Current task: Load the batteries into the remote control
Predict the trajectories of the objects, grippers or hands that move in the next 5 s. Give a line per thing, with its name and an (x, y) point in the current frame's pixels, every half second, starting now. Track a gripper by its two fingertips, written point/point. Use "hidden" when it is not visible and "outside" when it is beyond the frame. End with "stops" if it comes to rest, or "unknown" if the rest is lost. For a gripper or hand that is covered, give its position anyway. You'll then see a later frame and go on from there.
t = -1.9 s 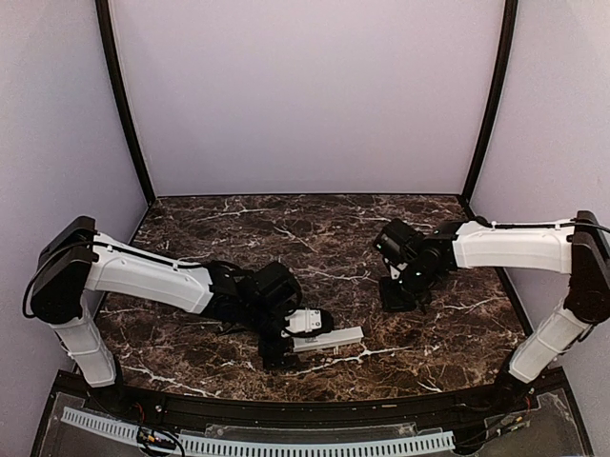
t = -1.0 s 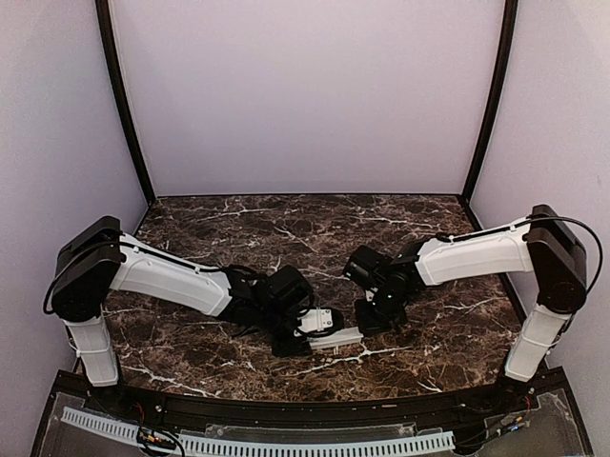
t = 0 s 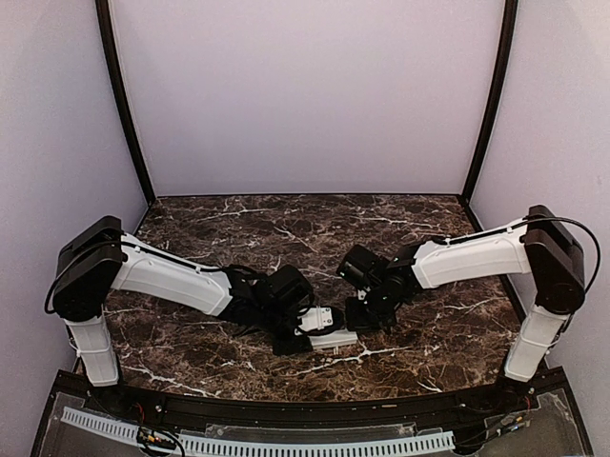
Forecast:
robot's left gripper: (308, 337)/(310, 350) (294, 333)/(296, 354) (283, 336)/(284, 358) (285, 336)/(286, 357) (290, 340)/(291, 351) (291, 341)/(292, 352) (290, 341)/(291, 352) (288, 339)/(289, 356) (264, 338)/(266, 347) (274, 343)/(274, 343) (277, 351)/(277, 351)
robot's right gripper: (356, 329)/(356, 329) (365, 334)/(365, 334) (366, 334)/(366, 334) (361, 334)/(361, 334) (359, 333)/(359, 333) (365, 334)/(365, 334) (359, 337)/(359, 337) (365, 337)/(365, 337) (369, 332)/(369, 332) (366, 333)/(366, 333) (349, 338)/(349, 338)

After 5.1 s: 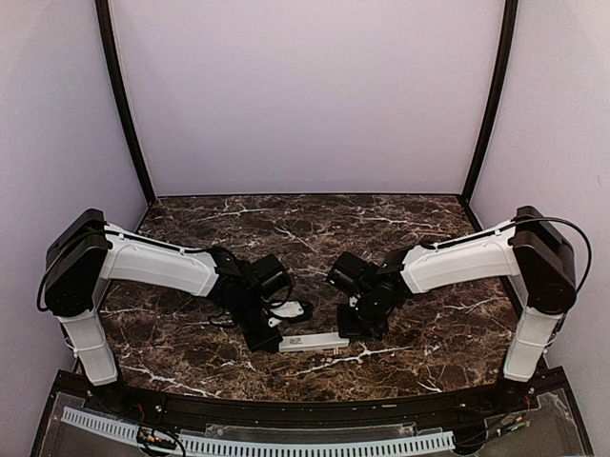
white remote control: (314, 342) (315, 342) (309, 342) (307, 342) (307, 342) (307, 342) (305, 345) (300, 308) (288, 228) (279, 211) (275, 220)
robot's left gripper: (276, 352)/(276, 352) (273, 342)/(273, 342) (259, 336)/(259, 337) (236, 288)/(246, 299) (209, 243)/(234, 258) (211, 244)/(236, 259) (213, 246)/(238, 261) (214, 239)/(238, 254) (247, 221)/(257, 238) (283, 222)/(285, 236) (285, 226)/(286, 234)
robot's right gripper: (348, 338)/(348, 338) (365, 335)/(365, 335) (345, 337)/(345, 337) (325, 308)/(358, 294) (271, 358)/(281, 320) (287, 350)/(291, 333) (287, 349)/(290, 339) (280, 310)/(285, 301) (274, 202)/(281, 195) (262, 192)/(267, 184) (263, 192)/(267, 184)

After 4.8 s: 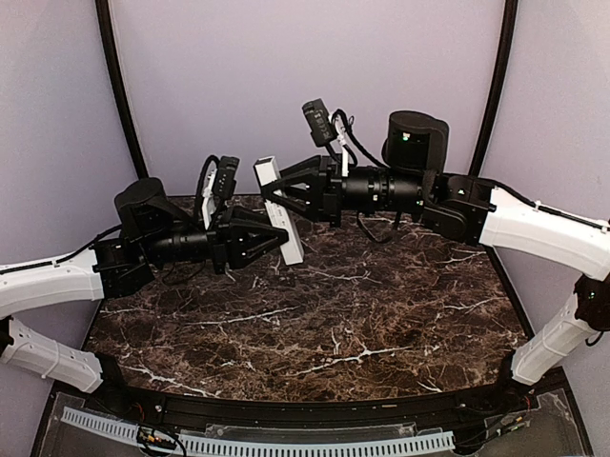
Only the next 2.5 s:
white remote control: (279, 210) (265, 243) (251, 275) (240, 296) (239, 299) (238, 302)
robot's left gripper: (285, 225)/(286, 233) (281, 229)/(285, 235) (255, 270)/(265, 275) (225, 305)/(235, 310) (222, 306)/(244, 318) (159, 221)/(191, 219)
robot's right gripper: (262, 191)/(266, 183) (263, 204)/(288, 181) (311, 211)/(352, 201) (326, 235)/(368, 223) (327, 238)/(369, 226) (437, 232)/(471, 241)

